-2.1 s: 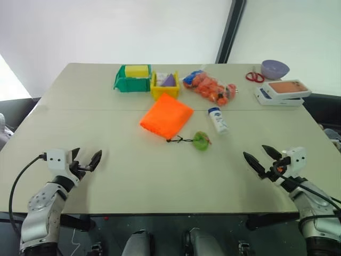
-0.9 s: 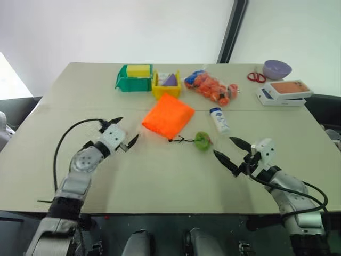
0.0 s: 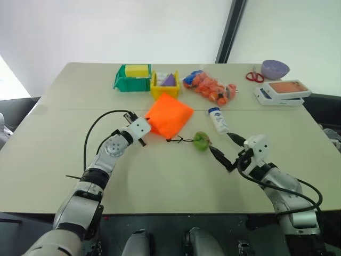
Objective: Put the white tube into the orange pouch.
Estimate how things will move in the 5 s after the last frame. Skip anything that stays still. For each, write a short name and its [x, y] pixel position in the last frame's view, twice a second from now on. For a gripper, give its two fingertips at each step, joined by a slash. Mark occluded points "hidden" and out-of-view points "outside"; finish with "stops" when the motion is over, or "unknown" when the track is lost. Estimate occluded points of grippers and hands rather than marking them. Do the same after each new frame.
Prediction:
orange drawstring pouch: [167, 116] [152, 128] [149, 135] [149, 140] [148, 142] [148, 142] [148, 142] [146, 144] [142, 147] stops
white tube with blue cap: [218, 121] [216, 120] [215, 125] [214, 131] [205, 151] [187, 153] [169, 154] [156, 149] [147, 151] [145, 153] hidden
green plush charm: [201, 141] [199, 140] [197, 141] [197, 141] [194, 140] [194, 141] [194, 141] [192, 142] [186, 144] stops
left gripper: [150, 118]/[150, 122] [137, 146]/[139, 148] [143, 153]/[144, 154] [149, 154]/[150, 155] [151, 155]/[151, 157] [153, 159]/[153, 160] [154, 162]/[155, 164] [158, 167]/[159, 169] [151, 164]/[152, 166] [144, 160]/[145, 161] [146, 164]/[147, 166]
right gripper: [209, 146]/[226, 133] [208, 129]/[226, 122] [210, 133]/[225, 128] [213, 140]/[226, 134] [206, 160]/[218, 152] [188, 160]/[199, 152] [170, 161]/[179, 152] [156, 155]/[164, 145] [152, 160]/[159, 146] [151, 164]/[160, 149] [149, 158]/[153, 150]

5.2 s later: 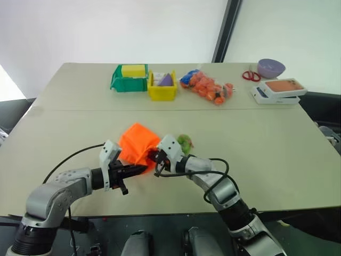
orange drawstring pouch: [139, 148] [136, 149] [138, 149] [142, 150] [147, 150] [148, 150] [149, 149] [151, 148] [150, 148] [149, 147] [148, 147]
green plush charm: [184, 144] [183, 144] [184, 144] [195, 138] [207, 132] [204, 130] [211, 132] [218, 131] [216, 134] stops
left gripper: [147, 166]/[148, 167] [133, 170]/[134, 172] [127, 155]/[134, 162] [142, 144]/[150, 158] [162, 135]/[169, 155] [175, 140]/[180, 159] [179, 144]/[183, 161] [181, 138]/[185, 158] [180, 129]/[184, 153] [183, 128]/[190, 150] [185, 126]/[194, 147]
right gripper: [148, 156]/[150, 151] [169, 156]/[176, 145] [179, 151]/[184, 145] [191, 144]/[195, 140] [204, 138]/[208, 134] [200, 136]/[205, 132] [208, 138]/[213, 135] [214, 136]/[219, 133] [213, 137]/[218, 134] [212, 135]/[219, 133] [213, 134]/[220, 133]

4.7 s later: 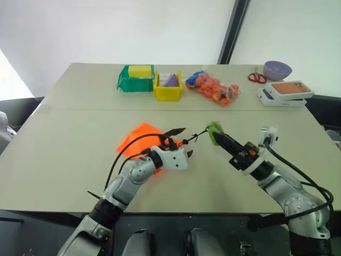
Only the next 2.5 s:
left gripper: [186, 128]/[193, 150] [186, 129]/[193, 145] [187, 134]/[191, 141] [188, 134]/[191, 140] [186, 135]/[189, 140] [180, 142]/[183, 147]

